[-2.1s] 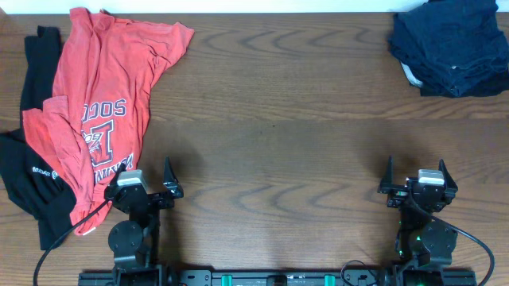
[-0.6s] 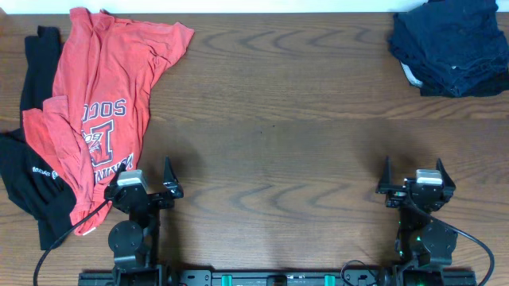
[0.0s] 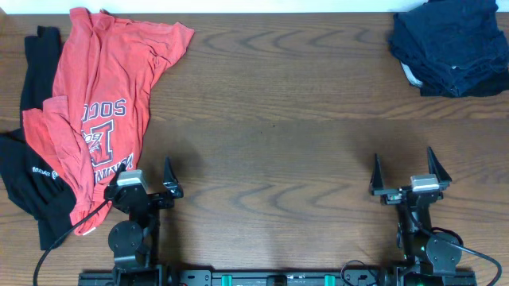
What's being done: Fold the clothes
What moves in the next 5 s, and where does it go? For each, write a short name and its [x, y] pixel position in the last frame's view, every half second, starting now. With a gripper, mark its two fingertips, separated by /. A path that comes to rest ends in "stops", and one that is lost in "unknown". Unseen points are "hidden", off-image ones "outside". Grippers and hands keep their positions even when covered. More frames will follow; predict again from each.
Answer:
red soccer T-shirt: [97, 107] [97, 107] [97, 107] [97, 107] [97, 107] [97, 107] [97, 107] [107, 106] [119, 104] [159, 107] [195, 118]
black garment with white logo: [40, 145] [40, 145] [40, 145] [40, 145] [40, 145] [40, 145] [40, 145] [41, 145] [44, 145] [57, 142] [72, 139]
robot's left gripper: [130, 164]/[172, 159] [129, 166]/[171, 160] [122, 156]/[165, 148] [130, 144]/[172, 138] [146, 141]/[182, 133] [117, 155]/[148, 143] [120, 160]/[143, 151] [135, 154]/[136, 154] [166, 119]/[167, 119] [248, 116]/[248, 116] [280, 126]/[284, 126]
robot's right gripper: [376, 154]/[425, 148] [373, 153]/[421, 145] [368, 130]/[416, 115] [345, 86]/[380, 64] [333, 81]/[359, 61] [329, 85]/[357, 71] [329, 86]/[355, 73] [330, 84]/[355, 72] [332, 81]/[354, 70] [365, 70]/[390, 63] [377, 71]/[404, 66]

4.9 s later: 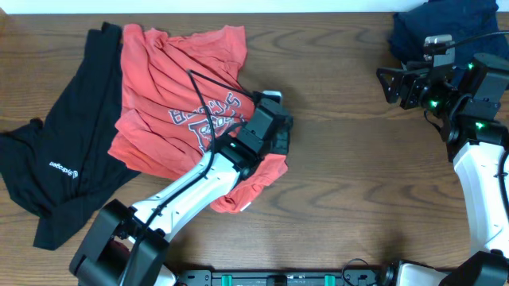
red soccer T-shirt: [195, 118] [197, 119] [197, 119] [197, 119] [189, 121] [178, 122] [173, 123] [173, 123] [173, 123] [174, 123] [180, 120]
black garment with white logo: [72, 139] [73, 139] [73, 139] [73, 139] [66, 138] [57, 136] [52, 136] [53, 138] [56, 140] stops
robot's left gripper: [281, 128]/[282, 128] [245, 112]/[277, 115] [122, 119]/[151, 103] [96, 134]/[120, 115] [89, 142]/[111, 121] [53, 145]/[74, 121] [37, 124]/[64, 97] [84, 109]/[117, 85] [131, 117]/[167, 102] [130, 124]/[166, 108] [130, 125]/[166, 111]
robot's right gripper: [377, 71]/[404, 66] [377, 71]/[405, 66] [376, 72]/[404, 67] [374, 78]/[402, 74] [374, 78]/[402, 74] [374, 78]/[402, 74] [375, 75]/[403, 71] [333, 87]/[358, 80] [262, 118]/[280, 103] [243, 137]/[257, 117] [246, 134]/[246, 134]

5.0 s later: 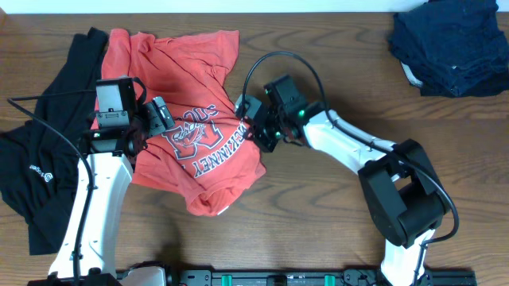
red soccer T-shirt: [176, 122] [232, 99] [257, 101] [270, 102] [270, 102] [270, 102] [264, 103] [247, 108] [245, 107] [240, 108] [238, 106]
black garment with white logo: [59, 141] [75, 137] stops
robot's left gripper: [130, 125]/[166, 111] [130, 125]/[166, 111] [139, 112]/[174, 99] [170, 108]/[199, 100] [175, 99]/[201, 91] [191, 93]/[192, 92] [167, 84]/[168, 84] [157, 81]/[158, 80] [156, 83]/[157, 83] [143, 93]/[144, 93] [148, 115]/[149, 115]
robot's right gripper: [246, 136]/[246, 136] [317, 87]/[317, 87] [340, 86]/[363, 77] [339, 91]/[365, 80] [339, 91]/[364, 80] [338, 91]/[363, 80] [334, 98]/[357, 89] [279, 130]/[298, 115] [223, 157]/[240, 133] [282, 142]/[306, 128] [298, 122]/[318, 116]

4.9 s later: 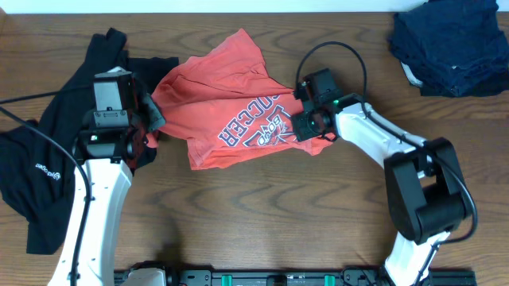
red soccer T-shirt: [238, 108] [238, 100] [251, 98] [251, 98] [250, 98] [247, 97] [247, 97] [237, 93] [245, 97] [255, 106] [257, 109]
robot's left gripper: [146, 111]/[147, 110] [166, 133]/[166, 133] [173, 116]/[173, 116] [157, 116]/[158, 115] [155, 113]/[156, 112] [149, 111]/[150, 110] [150, 111]/[150, 110] [132, 111]/[133, 110] [141, 106]/[141, 106] [142, 128]/[143, 127] [181, 143]/[185, 141]
robot's right gripper: [296, 129]/[315, 122] [304, 93]/[325, 89] [300, 77]/[323, 69] [240, 133]/[255, 116] [233, 161]/[243, 143] [235, 165]/[243, 142] [245, 156]/[245, 156] [294, 119]/[294, 119] [346, 103]/[346, 103] [347, 141]/[353, 140] [339, 131]/[357, 128]

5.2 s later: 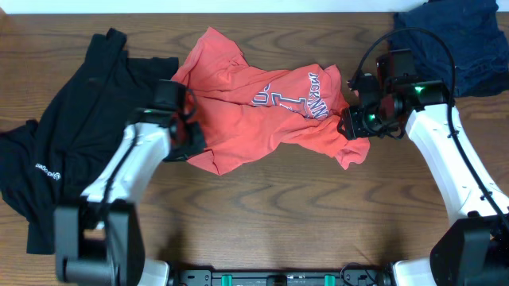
red soccer T-shirt: [257, 109] [257, 109] [257, 111] [259, 107] [259, 106] [255, 97] [252, 119] [251, 129] [251, 128] [250, 125] [249, 121]
robot's left gripper: [194, 151]/[203, 148] [204, 155]/[220, 153] [201, 166]/[202, 166] [190, 146]/[191, 146] [181, 138]/[182, 138] [150, 123]/[151, 123] [156, 157]/[157, 156] [157, 152]/[158, 152] [158, 148]/[159, 148] [160, 145]/[161, 144] [160, 143]/[161, 142]
robot's right gripper: [339, 128]/[357, 126] [337, 126]/[358, 123] [337, 125]/[358, 122] [338, 135]/[359, 132] [333, 138]/[355, 134] [342, 98]/[342, 98] [327, 161]/[329, 160] [311, 144]/[333, 133] [311, 173]/[332, 162] [307, 182]/[320, 174] [314, 186]/[314, 186]

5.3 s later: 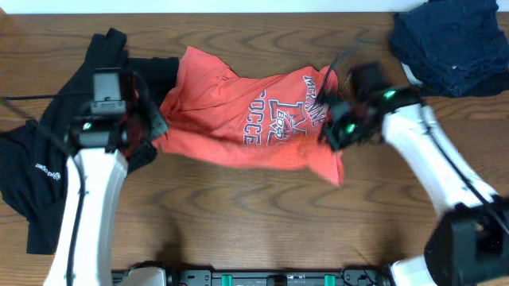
red soccer T-shirt: [248, 119] [260, 114] [271, 110] [282, 105] [285, 129] [282, 139] [275, 96] [274, 95] [277, 111] stops
robot's left gripper: [153, 122]/[153, 121] [117, 78]/[118, 78] [92, 83]/[94, 83] [47, 86]/[48, 86] [14, 124]/[16, 124] [75, 74]/[76, 73] [127, 16]/[128, 15] [143, 19]/[144, 19] [147, 67]/[148, 67] [145, 86]/[152, 84] [136, 99]/[162, 90]
robot's right gripper: [322, 135]/[322, 135] [402, 51]/[402, 51] [495, 22]/[495, 22] outside outside [482, 25]/[482, 25] [413, 4]/[413, 4] [381, 23]/[381, 23] [372, 55]/[372, 55] [360, 64]/[371, 62] [359, 68]/[376, 67]

